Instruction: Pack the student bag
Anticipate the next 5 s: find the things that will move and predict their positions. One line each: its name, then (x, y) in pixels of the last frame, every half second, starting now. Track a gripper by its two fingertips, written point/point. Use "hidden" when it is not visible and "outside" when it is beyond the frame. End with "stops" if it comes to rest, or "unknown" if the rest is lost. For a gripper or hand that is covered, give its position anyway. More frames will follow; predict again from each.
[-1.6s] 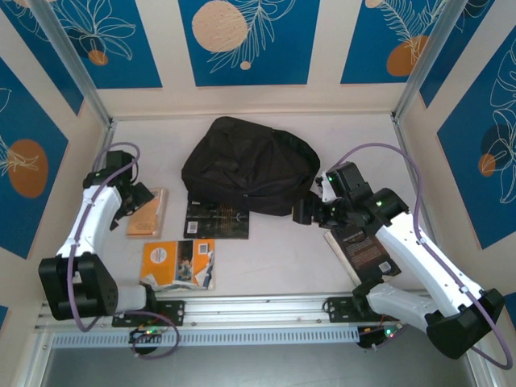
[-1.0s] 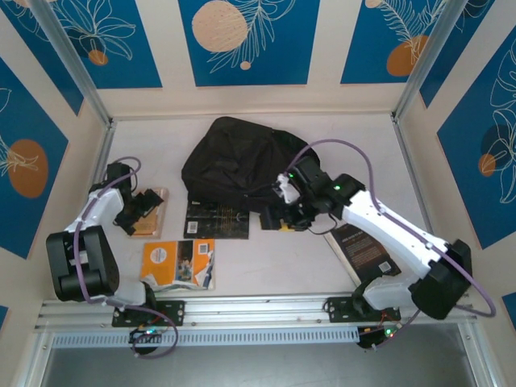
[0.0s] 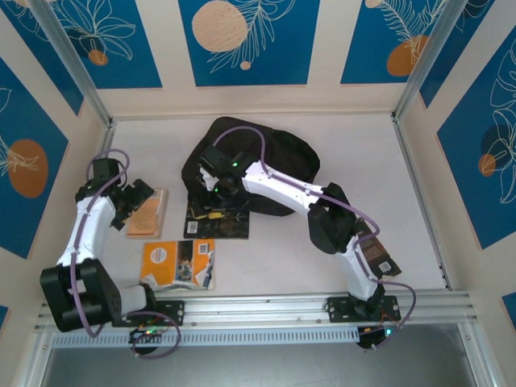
small orange paperback: (148, 213) (153, 210) (159, 208) (162, 207) (166, 207) (167, 206) (166, 205) (169, 185) (186, 167) (203, 158) (220, 153)
robot's left gripper: (126, 218)/(147, 195) (128, 221)/(142, 198) (143, 217)/(153, 194) (154, 217)/(163, 194) (155, 216)/(164, 194) (157, 217)/(166, 195) (153, 219)/(164, 196) (143, 202)/(156, 177) (175, 164)/(184, 140) (204, 166)/(210, 144) (212, 162)/(214, 148)
robot's right gripper: (198, 217)/(210, 216) (201, 219)/(215, 218) (175, 202)/(191, 203) (174, 207)/(188, 210) (168, 208)/(182, 211) (166, 206)/(175, 209) (168, 207)/(168, 208) (167, 186)/(167, 186) (185, 153)/(185, 153) (214, 155)/(214, 155) (227, 152)/(227, 152)

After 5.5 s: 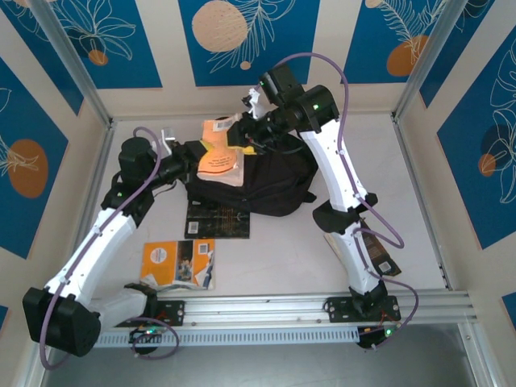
small orange paperback: (222, 151) (222, 162) (243, 163) (265, 164) (271, 169) (276, 175) (281, 180) (272, 150) (277, 135) (281, 137) (283, 143)
robot's left gripper: (212, 152)/(213, 149) (212, 161)/(213, 158) (238, 164)/(239, 162) (257, 161)/(258, 158) (260, 164)/(263, 162) (266, 176)/(274, 171) (278, 178)/(280, 176) (266, 151)/(268, 148) (271, 132)/(274, 129) (274, 135)/(277, 132) (276, 141)/(278, 138)
robot's right gripper: (227, 146)/(236, 150) (269, 149)/(300, 153) (300, 183)/(316, 198) (283, 167)/(287, 184) (278, 168)/(278, 173) (286, 172)/(287, 175) (289, 184)/(289, 186) (288, 168)/(287, 179) (280, 140)/(277, 151) (291, 135)/(287, 147) (291, 142)/(288, 155)

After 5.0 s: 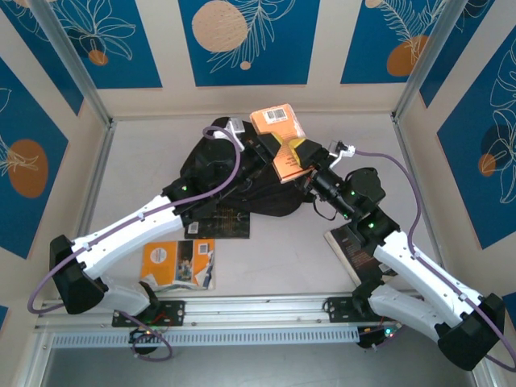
black backpack: (249, 168) (249, 168) (249, 168) (249, 168) (249, 168) (249, 168) (249, 168) (249, 168) (249, 168) (251, 172) (259, 186)
small orange paperback: (283, 143) (289, 147) (292, 152) (292, 153) (290, 153) (289, 152) (313, 173) (338, 194) (357, 210) (338, 195) (303, 179)
robot's left gripper: (276, 141)/(278, 138) (268, 139)/(275, 131) (251, 151)/(265, 136) (271, 156)/(283, 145) (276, 142)/(279, 139) (274, 141)/(276, 138) (271, 141)/(292, 136) (280, 170)/(301, 176) (292, 178)/(299, 181) (282, 158)/(282, 158) (259, 154)/(259, 154)
robot's right gripper: (291, 142)/(288, 154) (298, 143)/(295, 156) (300, 149)/(298, 162) (297, 155)/(295, 168) (299, 156)/(298, 175) (297, 162)/(297, 166) (329, 175)/(331, 179) (362, 208)/(367, 212) (361, 213)/(366, 217) (349, 199)/(354, 202) (310, 179)/(313, 183)

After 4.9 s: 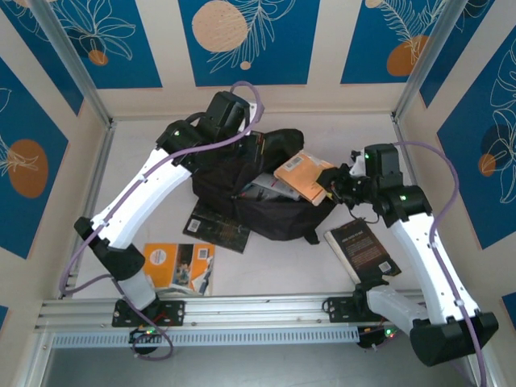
black backpack: (260, 185) (256, 190) (255, 192) (250, 189) (247, 188) (249, 189) (248, 189) (247, 189) (246, 187) (235, 160) (233, 154)
small orange paperback: (306, 177) (294, 185) (293, 189) (292, 197) (277, 195) (259, 182) hidden hidden hidden hidden hidden
robot's left gripper: (259, 145)/(259, 145) (248, 165)/(269, 169) (265, 161)/(279, 164) (263, 149)/(264, 150) (258, 145)/(259, 145) (261, 146)/(262, 146) (263, 147)/(264, 147) (259, 143)/(260, 143) (256, 143)/(257, 143) (230, 104)/(231, 104) (259, 132)/(274, 130)
robot's right gripper: (316, 180)/(320, 184) (302, 185)/(304, 190) (300, 189)/(302, 193) (304, 202)/(306, 206) (289, 199)/(292, 203) (268, 182)/(271, 185) (245, 167)/(250, 176) (259, 166)/(271, 177) (304, 201)/(316, 208) (313, 219)/(325, 226) (311, 219)/(323, 226)

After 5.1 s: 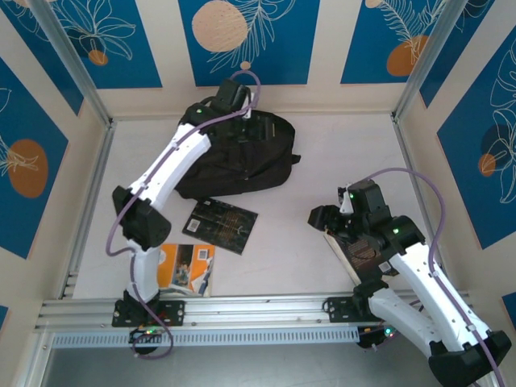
thin black book: (220, 225) (220, 225) (220, 225) (221, 225) (221, 225) (229, 226) (264, 234) (285, 238) (285, 238) (282, 239) (279, 239)
robot's left gripper: (253, 135)/(269, 133) (188, 202)/(212, 193) (183, 242)/(206, 231) (194, 216)/(217, 214) (190, 212)/(214, 212) (198, 217)/(221, 214) (237, 234)/(260, 234) (250, 211)/(272, 217) (267, 208)/(287, 212) (261, 222)/(281, 227) (254, 249)/(275, 254)
robot's right gripper: (310, 219)/(322, 225) (296, 229)/(307, 233) (281, 240)/(294, 242) (281, 240)/(294, 242) (284, 244)/(296, 246) (284, 246)/(296, 248) (289, 246)/(300, 249) (308, 263)/(309, 263) (307, 264)/(307, 264) (308, 261)/(308, 261) (305, 232)/(308, 233)

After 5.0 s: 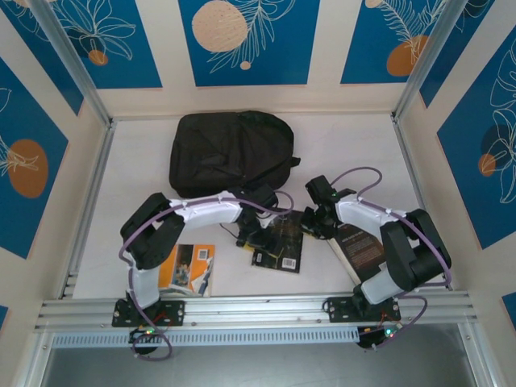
thin black book: (279, 239) (279, 239) (280, 239) (278, 238) (276, 238) (276, 236) (276, 235) (274, 234) (279, 214) (282, 206) (285, 209)
robot's left gripper: (254, 250)/(275, 255) (256, 237)/(276, 240) (261, 232)/(281, 232) (250, 228)/(271, 227) (252, 231)/(271, 229) (257, 231)/(270, 230) (267, 227)/(273, 226) (270, 230)/(272, 230) (267, 209)/(270, 208) (270, 201)/(272, 201) (251, 200)/(267, 193)
robot's right gripper: (305, 232)/(308, 233) (303, 234)/(307, 237) (300, 237)/(304, 239) (299, 237)/(303, 239) (297, 237)/(301, 239) (295, 237)/(300, 239) (295, 236)/(299, 239) (296, 238)/(303, 242) (293, 216)/(306, 229) (290, 209)/(291, 214) (294, 213)/(295, 215)

